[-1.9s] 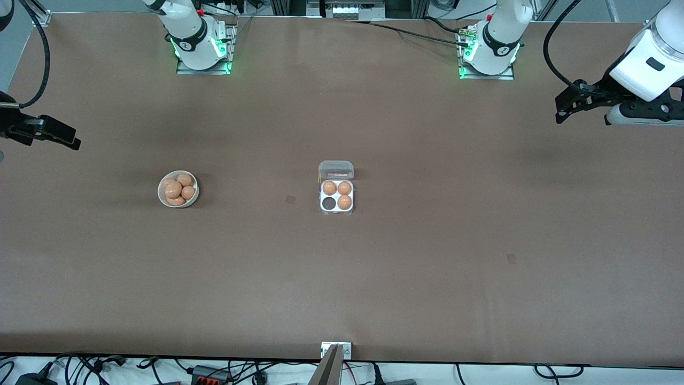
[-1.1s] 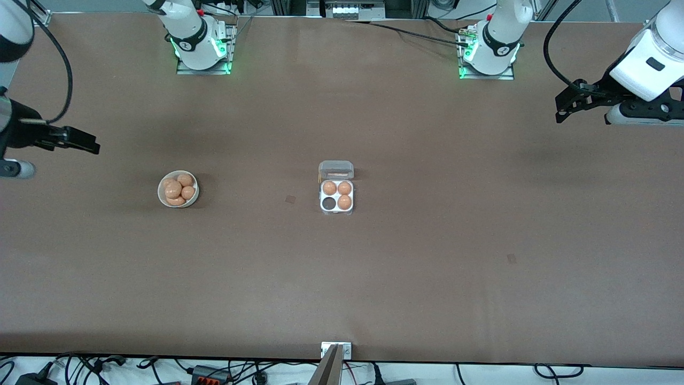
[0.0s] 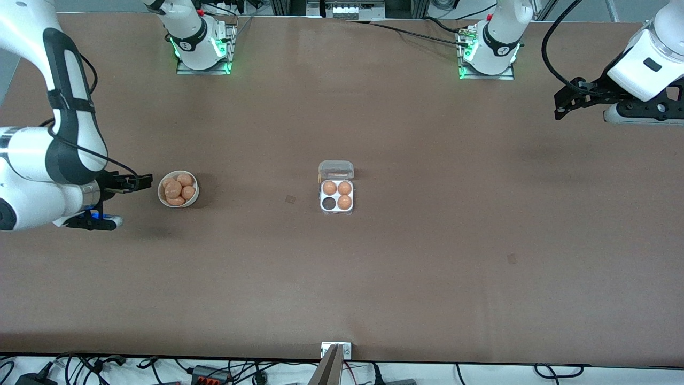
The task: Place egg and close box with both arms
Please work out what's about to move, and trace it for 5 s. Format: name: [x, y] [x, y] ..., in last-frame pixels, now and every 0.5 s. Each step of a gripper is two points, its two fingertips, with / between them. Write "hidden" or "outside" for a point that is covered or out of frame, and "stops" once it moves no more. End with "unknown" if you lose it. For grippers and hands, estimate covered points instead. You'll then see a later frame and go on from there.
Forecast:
brown egg: [173, 189] [173, 189] [173, 189] [173, 189] [173, 189] [173, 189] [172, 190] [170, 193] [169, 199] [167, 205] [175, 211]
robot's right gripper: [117, 174]/[148, 177] [131, 177]/[160, 179] [142, 180]/[170, 182] [146, 184]/[174, 186] [148, 188]/[176, 191] [151, 188]/[179, 191] [157, 188]/[177, 190] [161, 187]/[175, 189] [161, 187]/[175, 189] [159, 195]/[175, 195] [160, 214]/[176, 208]

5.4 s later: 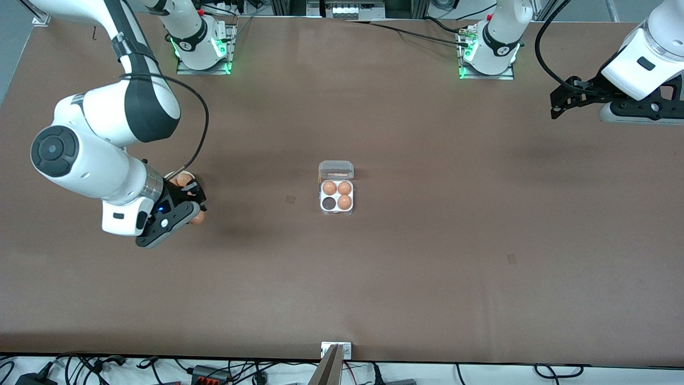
brown egg: [197, 216] [213, 215] [220, 214] [246, 203] [298, 201] [321, 199] [326, 202] stops
robot's right gripper: [187, 220]/[202, 209] [209, 223]/[219, 206] [220, 224]/[225, 206] [248, 213]/[251, 195] [300, 209]/[302, 194] [323, 207]/[325, 192] [327, 210]/[329, 196] [330, 210]/[332, 196] [330, 211]/[332, 197] [332, 209]/[334, 195] [325, 218]/[330, 194]

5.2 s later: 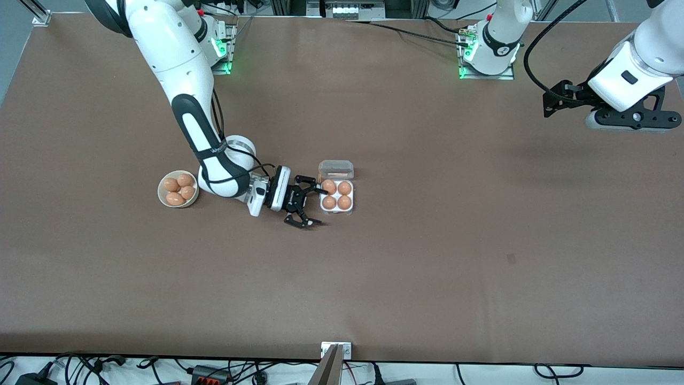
robot's left gripper: [547, 113]/[590, 116] [541, 120]/[583, 123] [542, 122]/[565, 124] [507, 112]/[508, 112] [421, 117]/[422, 117] [367, 123]/[367, 123] [342, 137]/[342, 137] [337, 167]/[338, 167] [345, 173]/[346, 173] [392, 162]/[392, 162] [464, 185]/[476, 190]
robot's right gripper: [321, 221]/[327, 194] [300, 218]/[309, 188] [252, 211]/[266, 179] [183, 191]/[204, 160] [122, 156]/[158, 140] [39, 130]/[80, 136] [12, 110]/[56, 119] [29, 118]/[73, 125] [34, 122]/[78, 128] stops

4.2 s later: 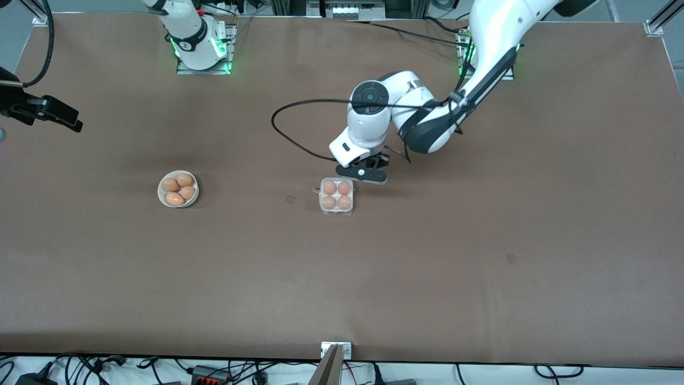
robot's left gripper: [363, 168]/[363, 168] [425, 171]/[426, 171] [483, 183]/[508, 191] [516, 156]/[557, 164] [542, 127]/[583, 131] [556, 126]/[599, 130] stops

